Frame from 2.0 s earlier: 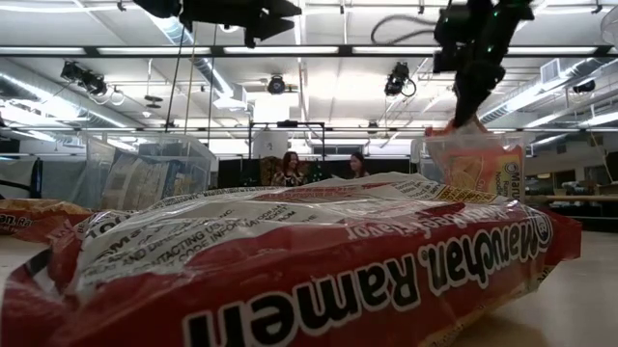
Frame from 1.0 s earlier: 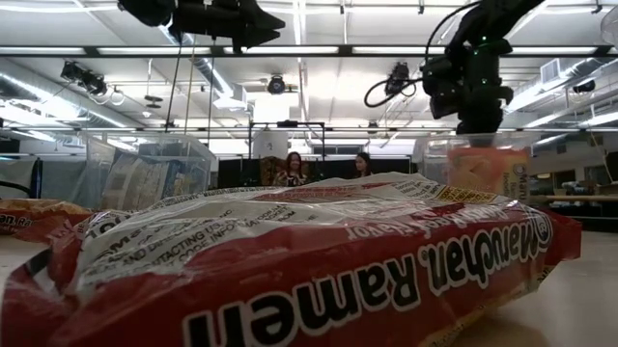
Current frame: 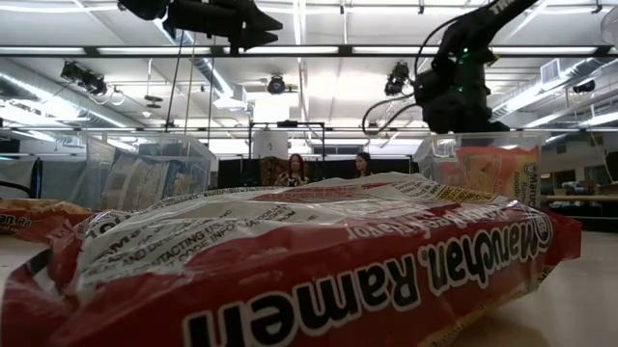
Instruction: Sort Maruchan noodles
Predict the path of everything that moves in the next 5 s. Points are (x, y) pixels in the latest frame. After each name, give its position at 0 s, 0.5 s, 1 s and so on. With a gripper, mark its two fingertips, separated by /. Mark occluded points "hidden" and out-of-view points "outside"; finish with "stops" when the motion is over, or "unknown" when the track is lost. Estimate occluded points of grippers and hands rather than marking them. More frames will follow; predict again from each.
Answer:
robot's left gripper: (278, 37)/(283, 26) (271, 36)/(276, 26) (266, 39)/(271, 31) (260, 43)/(266, 36) (260, 44)/(266, 36) (261, 46)/(266, 37) (266, 46)/(272, 36) (269, 47)/(274, 37) (278, 42)/(282, 32) stops
robot's right gripper: (467, 160)/(476, 165) (476, 164)/(489, 165) (479, 188)/(496, 188) (464, 178)/(477, 179) (472, 175)/(480, 175) (463, 182)/(471, 182) (481, 191)/(487, 189) (485, 184)/(489, 181) (479, 199)/(486, 195) (478, 195)/(485, 192) (470, 188)/(477, 185)

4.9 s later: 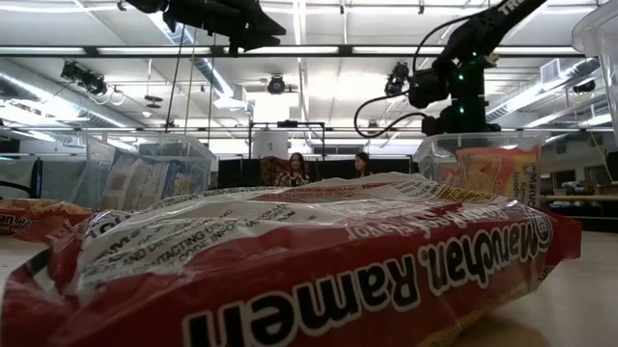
clear plastic bin: (480, 179) (487, 179) (490, 179) (493, 179) (490, 179) stops
robot's left gripper: (280, 41)/(285, 31) (285, 41)/(291, 31) (285, 41)/(291, 31) (285, 41)/(291, 31) (285, 40)/(290, 30) (280, 29)/(285, 19) (279, 29)/(285, 19) (278, 30)/(284, 20) (272, 31)/(278, 22) (269, 35)/(274, 27) (266, 35)/(272, 28)
robot's right gripper: (468, 181)/(474, 178) (477, 202)/(487, 198) (493, 202)/(505, 199) (493, 207)/(496, 206) (492, 178)/(493, 178) (483, 156)/(484, 156) (481, 179)/(483, 179) (492, 163)/(495, 163) (503, 172)/(494, 172) (496, 184)/(488, 181) (486, 181)/(485, 181)

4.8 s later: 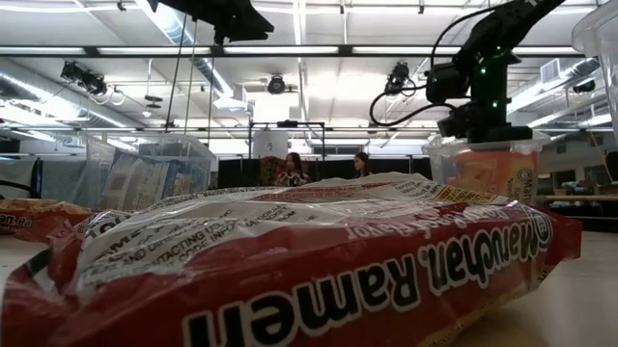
robot's left gripper: (268, 36)/(273, 29) (265, 34)/(271, 27) (262, 35)/(268, 28) (262, 35)/(268, 29) (262, 35)/(268, 29) (262, 35)/(268, 29) (262, 36)/(268, 29) (262, 36)/(268, 29) (268, 22)/(273, 12) outside outside
robot's right gripper: (488, 183)/(485, 181) (469, 164)/(469, 164) (475, 153)/(475, 156) (451, 156)/(452, 159) (457, 178)/(457, 181) (459, 184)/(459, 185) (475, 169)/(475, 170) (476, 162)/(476, 164) (461, 125)/(461, 127) (455, 74)/(457, 80) (444, 34)/(448, 45)

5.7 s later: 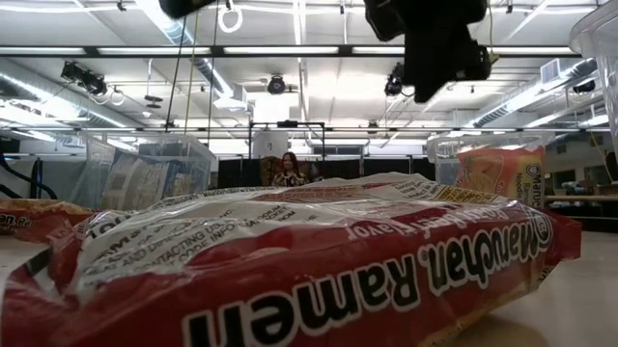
red Maruchan ramen packet: (295, 265) (295, 265) (290, 266) (279, 266) (267, 266) stops
orange ramen packet with white label: hidden hidden hidden hidden hidden hidden (394, 160) (383, 119) (394, 93) (443, 93) (457, 116)
robot's left gripper: outside (200, 71)/outside (211, 135)/(211, 90) (261, 210)/(271, 192) (260, 265)/(270, 258) (265, 260)/(277, 253) (231, 161)/(236, 144) (242, 107)/(247, 89) (233, 83)/(232, 65) (238, 63)/(241, 49) (258, 64)/(265, 54)
robot's right gripper: (408, 87)/(418, 103) (468, 179)/(481, 199) (472, 230)/(486, 247) (432, 193)/(443, 220) (408, 207)/(418, 232) (400, 220)/(401, 221) (404, 152)/(404, 152) (390, 59)/(390, 59) (401, 51)/(401, 51) (445, 59)/(445, 59) (481, 76)/(481, 76)

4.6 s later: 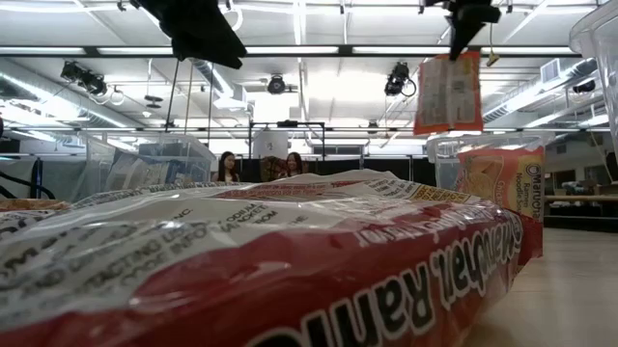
orange ramen packet with white label: (449, 93) (458, 120) (467, 146) (459, 154) (475, 179) (476, 184) (476, 186) (476, 186) hidden hidden hidden
robot's left gripper: (241, 65)/(245, 53) (258, 65)/(264, 55) (259, 64)/(265, 51) (259, 64)/(265, 51) (258, 65)/(265, 51) (257, 63)/(264, 48) (224, 45)/(227, 27) outside outside outside outside
robot's right gripper: (452, 59)/(452, 59) (484, 81)/(484, 81) (466, 117)/(466, 117) (458, 117)/(457, 117) (483, 150)/(483, 150) (494, 158)/(493, 158) (488, 133)/(484, 129) (399, 30)/(400, 40) (350, 1)/(358, 28) (370, 126)/(386, 173) (407, 175)/(413, 221)

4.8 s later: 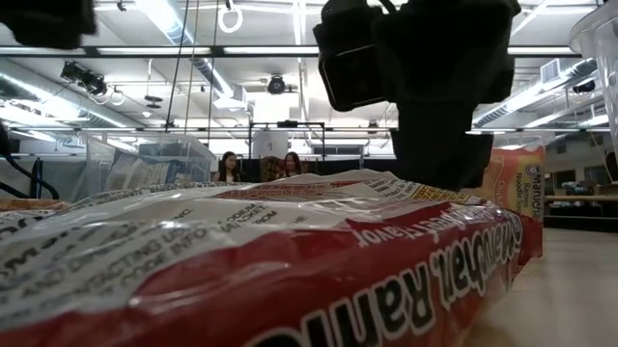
red Maruchan ramen packet: (267, 268) (275, 269) (264, 266) (351, 178) hidden hidden hidden hidden hidden (593, 135) (586, 154)
clear plastic bin: (608, 120) (608, 120) (608, 120) (608, 120) (608, 120) (608, 120) (608, 120) (606, 120) (598, 123) (585, 127) (570, 130)
robot's left gripper: outside (33, 308)/outside (65, 299)/(35, 259) (6, 221)/outside (138, 77)/(126, 55) (161, 63)/(150, 44) (147, 62)/(129, 38) (84, 74)/(52, 44) (66, 73)/(30, 42) (56, 65)/(18, 31) (71, 46)/(35, 3)
robot's right gripper: (413, 176)/(420, 223) (412, 174)/(412, 215) (406, 201)/(407, 230) (411, 145)/(411, 146) outside outside outside outside outside outside outside

